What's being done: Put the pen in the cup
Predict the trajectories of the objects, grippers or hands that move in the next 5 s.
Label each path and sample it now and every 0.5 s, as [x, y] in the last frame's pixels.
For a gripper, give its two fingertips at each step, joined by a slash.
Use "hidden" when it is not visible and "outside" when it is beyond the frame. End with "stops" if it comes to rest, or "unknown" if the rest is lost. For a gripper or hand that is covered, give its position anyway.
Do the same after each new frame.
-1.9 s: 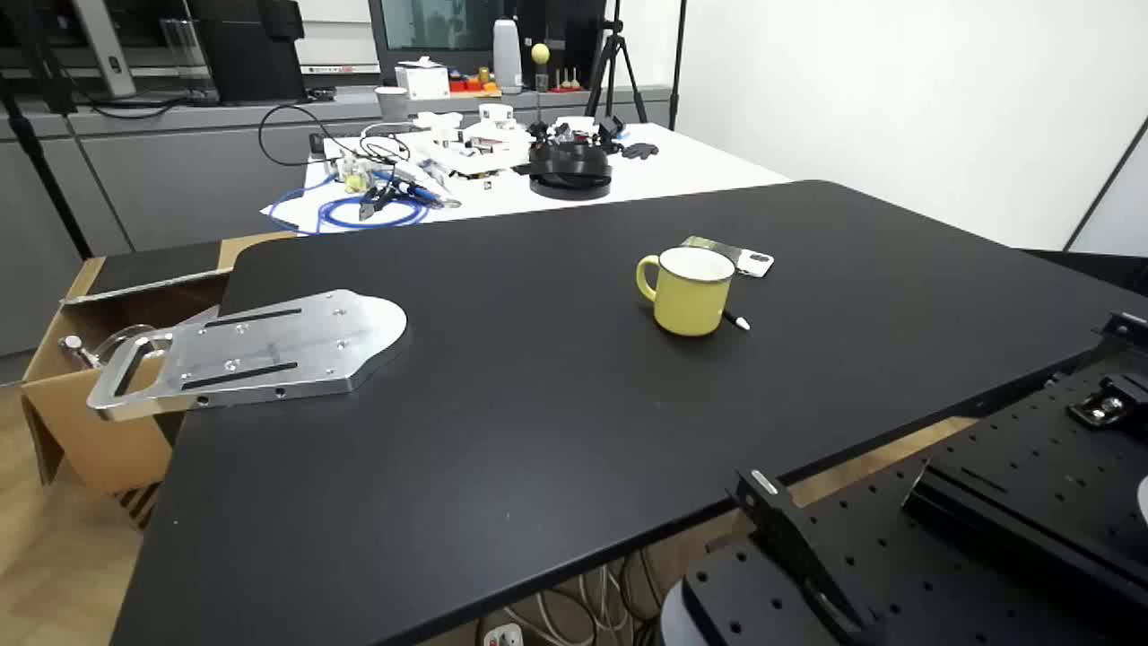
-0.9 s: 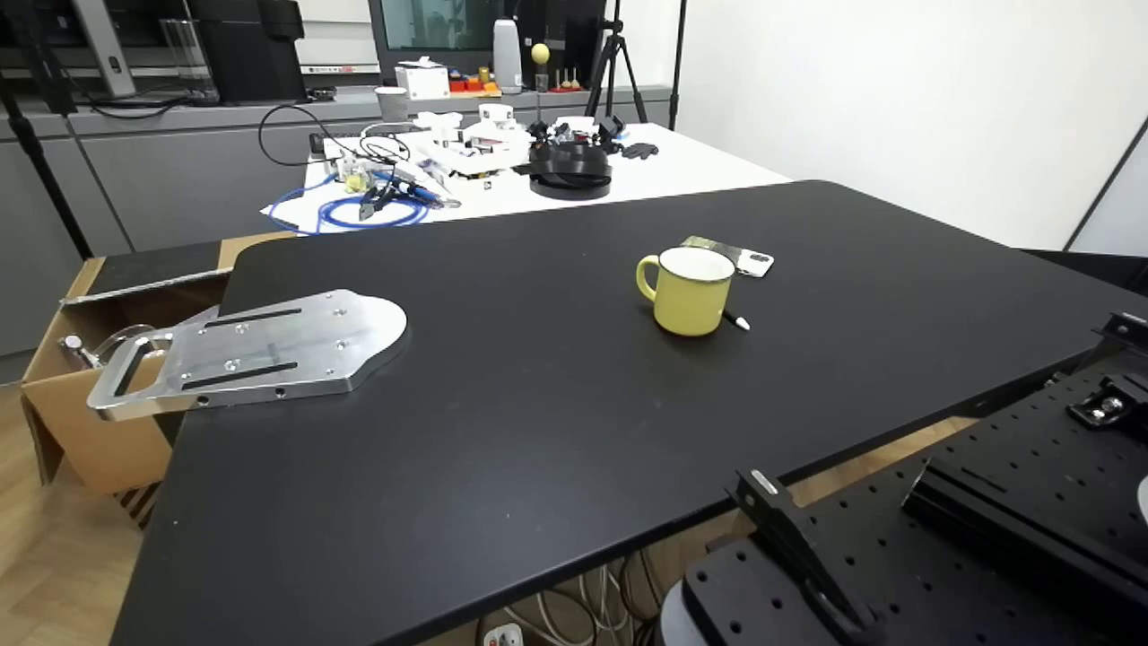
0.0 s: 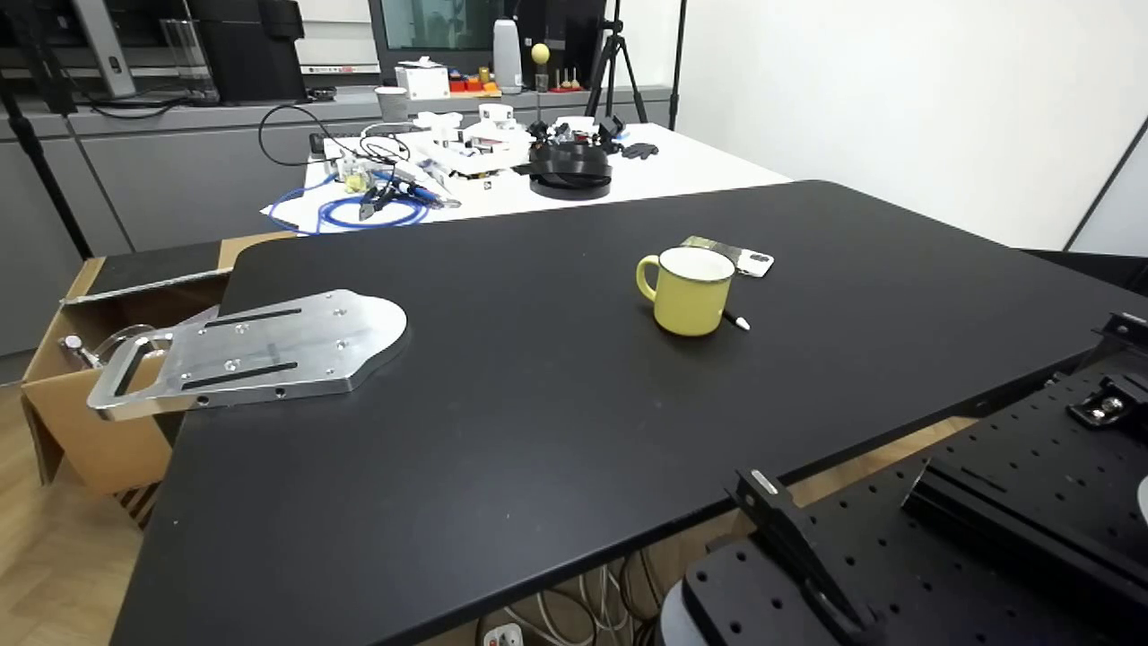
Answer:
gripper: outside outside outside [849, 30]/[803, 38] [812, 93]/[763, 102] [769, 147]/[721, 157] [751, 197]/[705, 209] [753, 228]/[706, 240] stops

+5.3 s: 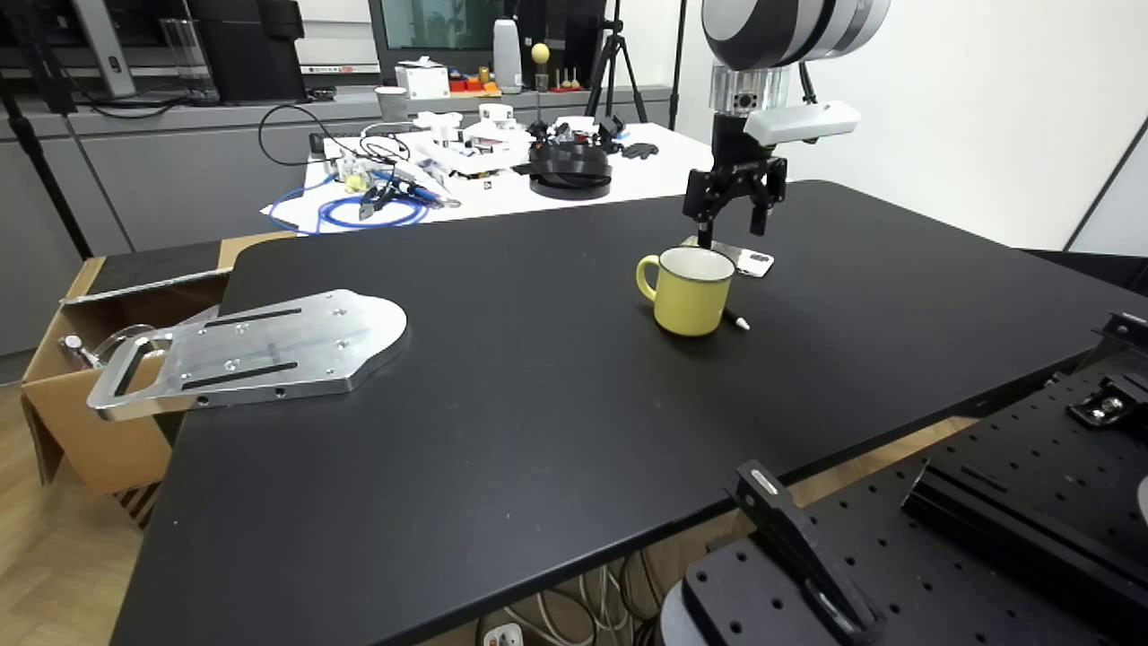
black pen with white tip: [721, 312] [721, 312] [721, 312] [721, 312] [722, 312] [726, 310] [735, 305] [744, 300] [753, 273] [762, 245] [779, 213]
gripper: [753, 233]/[705, 245] [748, 232]/[701, 244] [739, 244]/[693, 256] [740, 259]/[693, 271] [735, 275]/[690, 287] [721, 289]/[698, 295] [715, 288]/[709, 289] [723, 285]/[716, 287] [733, 258]/[725, 259] [738, 243]/[731, 244] [748, 228]/[740, 230]

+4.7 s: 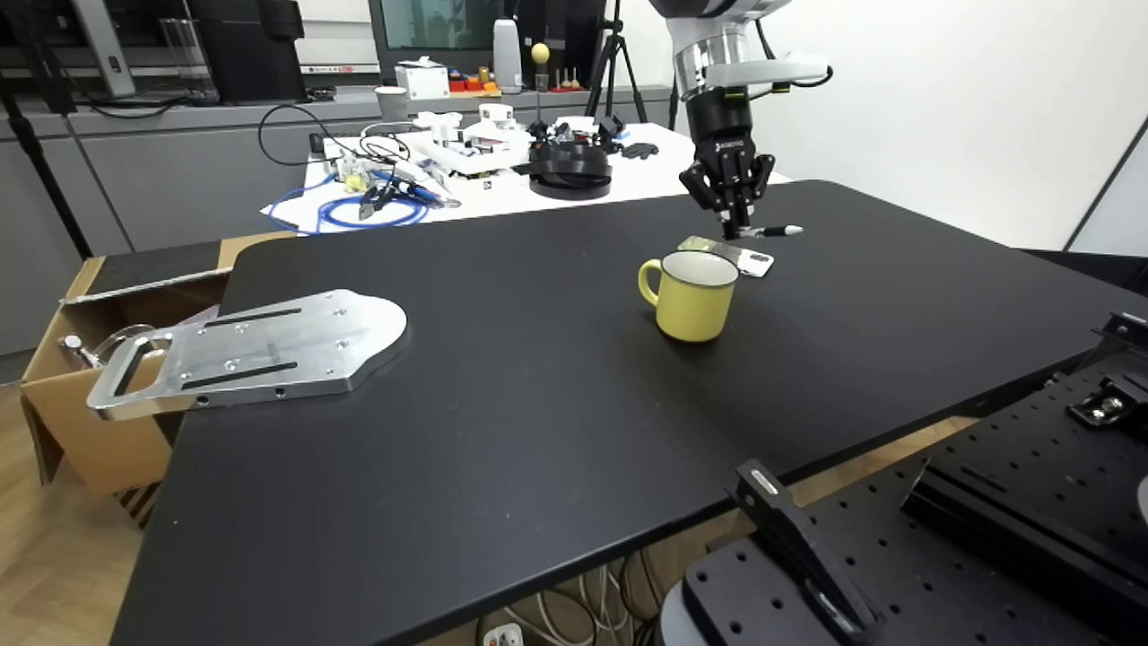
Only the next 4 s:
black pen with white tip: [766, 231] [789, 198] [784, 188] [734, 205] [720, 223] [715, 240] [710, 257] [705, 272] [700, 287]
gripper: [741, 237]/[733, 239] [759, 218]/[751, 220] [752, 218]/[743, 220] [710, 232]/[701, 233] [699, 251]/[690, 251] [698, 267]/[689, 267] [704, 268]/[677, 267] [713, 253]/[657, 250] [705, 228]/[642, 221]

